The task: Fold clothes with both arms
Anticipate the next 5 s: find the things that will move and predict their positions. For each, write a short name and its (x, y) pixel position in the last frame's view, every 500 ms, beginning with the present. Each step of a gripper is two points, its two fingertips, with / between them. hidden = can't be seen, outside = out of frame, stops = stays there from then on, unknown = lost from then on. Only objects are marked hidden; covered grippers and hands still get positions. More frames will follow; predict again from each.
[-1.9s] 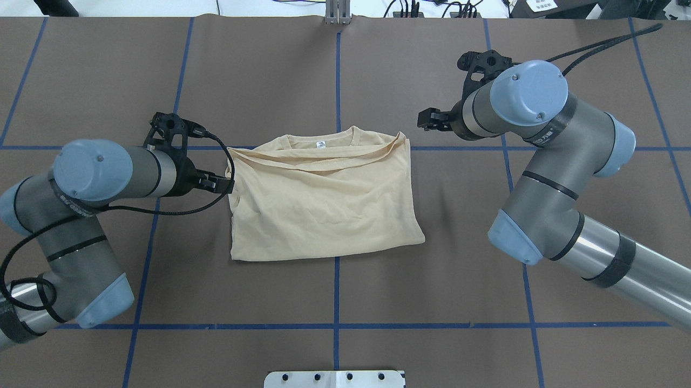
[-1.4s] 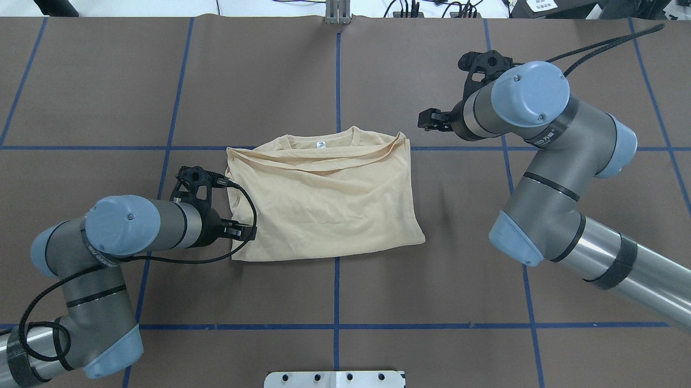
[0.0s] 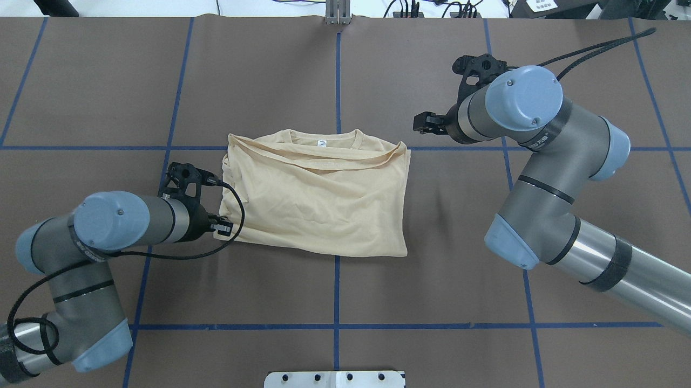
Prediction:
cream T-shirt: (317, 193) (290, 166) (271, 146) (269, 143) (269, 143) (269, 143) (269, 143) (269, 143) (272, 145) (298, 161) (323, 177)
robot's left gripper: (223, 219)/(224, 219) (199, 133)/(200, 134) (206, 58)/(207, 58) (178, 48)/(203, 63) (169, 51)/(203, 71) stops
robot's right gripper: (422, 130)/(462, 136) (419, 134)/(459, 139) (416, 135)/(456, 140) (381, 133)/(420, 144) (332, 135)/(366, 151) (329, 151)/(349, 160) (332, 158)/(346, 164) (326, 160)/(338, 165) (330, 166)/(336, 168) (366, 181)/(367, 181) (392, 212)/(397, 214)

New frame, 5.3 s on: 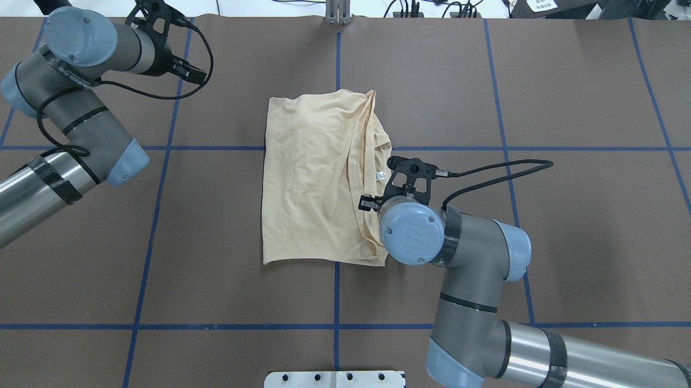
robot's right gripper: (377, 201)/(402, 207) (348, 192)/(387, 199) (354, 200)/(392, 201) (343, 191)/(379, 192) (352, 187)/(377, 186) (360, 184)/(374, 183) (369, 180)/(378, 178) (375, 178)/(387, 176) (364, 173)/(375, 173) (366, 178)/(375, 178) (375, 182)/(383, 182)

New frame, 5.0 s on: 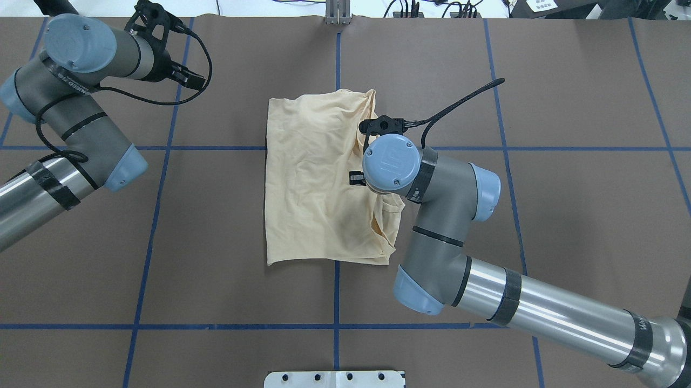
robot's left gripper: (167, 60)/(200, 80) (167, 60)/(200, 80) (167, 60)/(201, 80) (167, 60)/(200, 80) (167, 60)/(200, 80) (167, 60)/(201, 80) (167, 60)/(201, 80) (167, 60)/(201, 80) (178, 68)/(212, 85) (209, 144)/(244, 153) (241, 226)/(279, 230)
robot's right gripper: (375, 182)/(383, 182) (376, 182)/(379, 182) (373, 182)/(382, 181) (375, 181)/(380, 181) (374, 182)/(382, 182) (375, 182)/(376, 182) (391, 182)/(391, 182) (409, 186)/(413, 186) (391, 169)/(427, 170) (427, 183)/(470, 186) (447, 195)/(489, 200)

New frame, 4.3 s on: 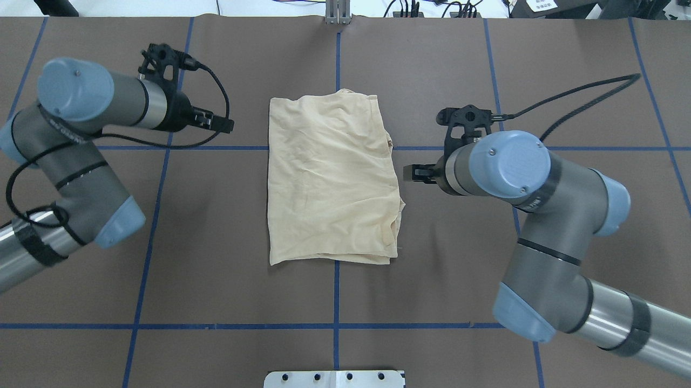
robot's left gripper: (198, 114)/(232, 126) (234, 205)/(271, 211) (251, 250)/(287, 253) (266, 258)/(289, 260) (272, 258)/(290, 259) (279, 256)/(280, 256) stops
robot's right gripper: (413, 176)/(455, 178) (441, 192)/(483, 197) (454, 198)/(495, 203) (453, 199)/(494, 204) (451, 200)/(492, 204) (443, 205)/(484, 210) (399, 216)/(438, 230) (365, 220)/(398, 238) (369, 209)/(403, 219) (371, 203)/(408, 212) (376, 202)/(402, 209)

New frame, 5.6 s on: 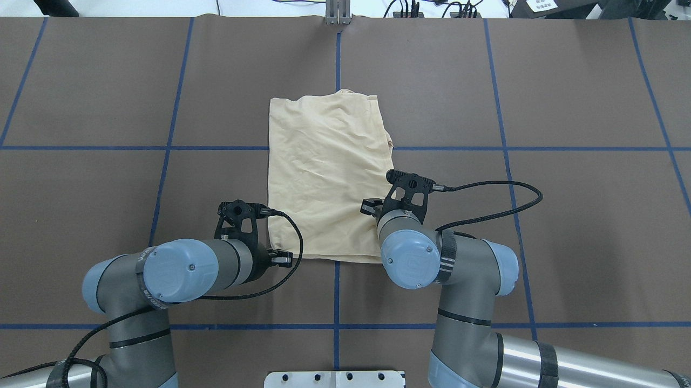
cream T-shirt: (331, 179) (331, 179) (337, 204) (343, 231) (344, 215) (338, 190) (340, 183) (340, 183) (340, 183) (340, 182) (341, 177)
robot's left gripper: (280, 254)/(280, 254) (281, 254)/(282, 254) (281, 270)/(282, 270) (278, 303)/(279, 303) (280, 236)/(281, 236) (273, 164)/(274, 164) (283, 136)/(284, 136) (254, 106)/(274, 113) (216, 86)/(251, 105) (215, 85)/(249, 104) (209, 87)/(244, 107)
robot's right gripper: (386, 202)/(388, 203) (385, 202)/(387, 202) (392, 242)/(393, 242) (399, 263)/(401, 263) (395, 219)/(397, 220) (397, 176)/(399, 176) (391, 155)/(393, 156) (370, 125)/(400, 134) (328, 153)/(367, 169) (322, 184)/(355, 201) (343, 174)/(356, 180)

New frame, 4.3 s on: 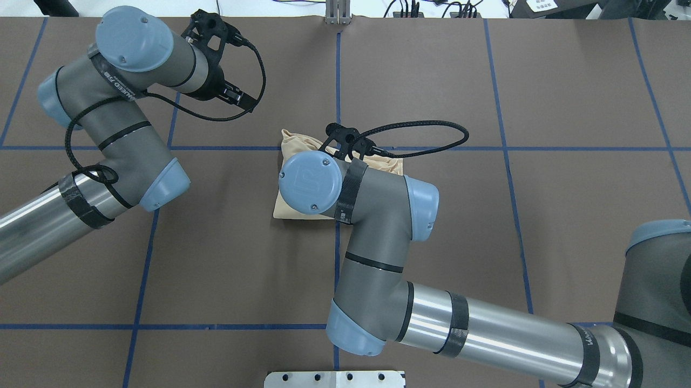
cream T-shirt: (340, 183) (341, 179) (341, 174) (343, 170) stops
robot's left gripper: (215, 85)/(250, 105) (210, 87)/(245, 106) (209, 87)/(244, 107) (206, 88)/(242, 108) (200, 91)/(235, 111) (148, 108)/(185, 131) (50, 93)/(88, 125) outside outside outside outside
robot's right gripper: (320, 180)/(355, 197) (333, 181)/(355, 192) (367, 136)/(368, 136) (376, 74)/(391, 80) (363, 74)/(400, 88) (458, 112)/(501, 118) (638, 143)/(687, 136) outside outside outside outside

